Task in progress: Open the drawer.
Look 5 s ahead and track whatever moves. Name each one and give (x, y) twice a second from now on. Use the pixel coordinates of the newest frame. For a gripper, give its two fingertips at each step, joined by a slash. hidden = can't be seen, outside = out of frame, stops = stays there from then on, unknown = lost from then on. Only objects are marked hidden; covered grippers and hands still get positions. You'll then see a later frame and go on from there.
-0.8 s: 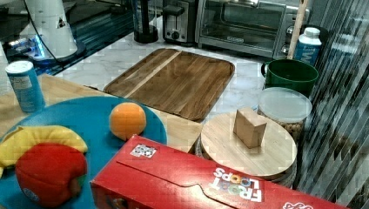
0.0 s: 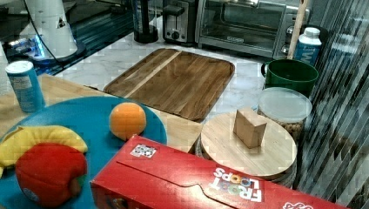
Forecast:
black robot gripper: outside outside (138, 20)/(165, 18) (132, 37)/(159, 33) (126, 55)/(154, 47) (133, 72)/(159, 61) (139, 89)/(164, 76) (138, 99)/(163, 86) (133, 104)/(159, 92) (127, 110)/(155, 99) (136, 104)/(161, 93)

